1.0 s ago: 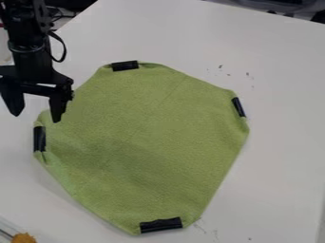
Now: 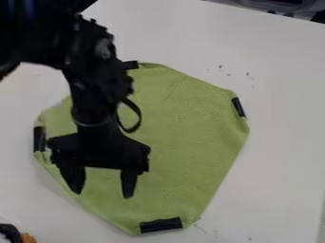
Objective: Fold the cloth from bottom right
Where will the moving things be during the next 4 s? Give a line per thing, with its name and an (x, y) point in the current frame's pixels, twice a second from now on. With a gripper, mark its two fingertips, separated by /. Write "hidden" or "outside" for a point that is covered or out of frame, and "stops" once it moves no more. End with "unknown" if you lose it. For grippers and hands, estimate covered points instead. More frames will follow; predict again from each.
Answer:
green cloth with taped corners: (142, 140) (142, 140) (142, 140) (142, 139) (142, 139) (142, 133) (143, 118) (144, 107) (136, 107)
black robot gripper: (78, 194)/(127, 198) (115, 232)/(167, 236) (141, 237)/(187, 239) (146, 233)/(182, 233) (152, 223)/(173, 223) (158, 203)/(171, 201) (159, 148)/(168, 147) (156, 122)/(163, 122) (141, 114)/(162, 118)

